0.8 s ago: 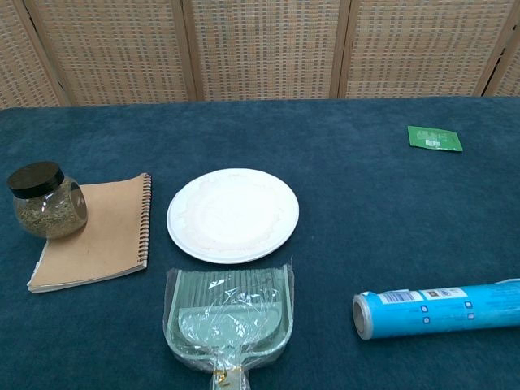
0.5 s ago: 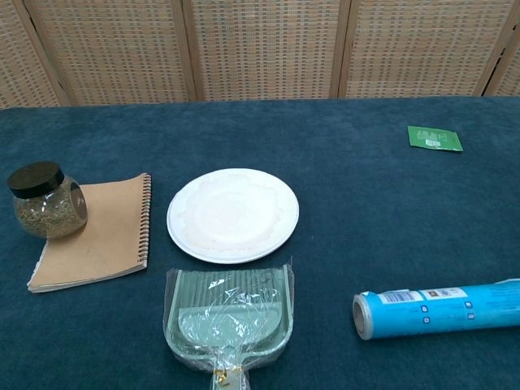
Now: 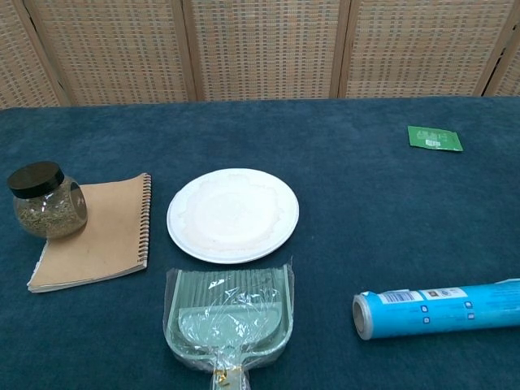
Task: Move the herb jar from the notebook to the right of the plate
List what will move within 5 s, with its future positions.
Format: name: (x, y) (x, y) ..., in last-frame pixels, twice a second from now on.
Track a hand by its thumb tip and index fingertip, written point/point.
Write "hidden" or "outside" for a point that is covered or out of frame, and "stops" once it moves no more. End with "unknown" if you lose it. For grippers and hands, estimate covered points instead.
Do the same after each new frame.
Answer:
glass herb jar with black lid: (48, 201) (48, 201) (48, 201) (48, 201) (50, 198) (50, 183) (75, 148) (163, 130) (259, 136) (317, 162) (341, 179)
five-fingered robot hand: outside outside outside (5, 209)/(29, 134) (22, 213)/(61, 153) (35, 200)/(63, 154) (60, 165)/(86, 116) (149, 146)/(173, 93) (247, 149)/(271, 96) (309, 170)/(334, 126) (331, 180)/(361, 130)

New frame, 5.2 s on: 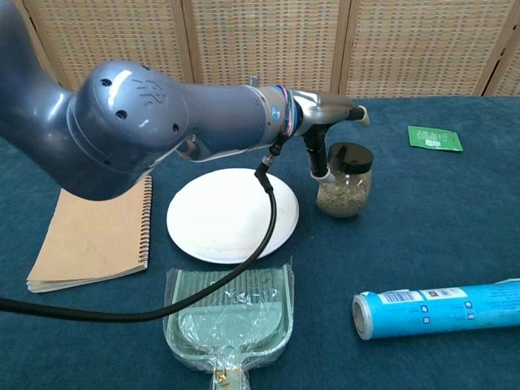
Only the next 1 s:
five-fingered robot hand: (333, 180)/(366, 123) (283, 144)/(312, 68) (111, 169)/(137, 70)

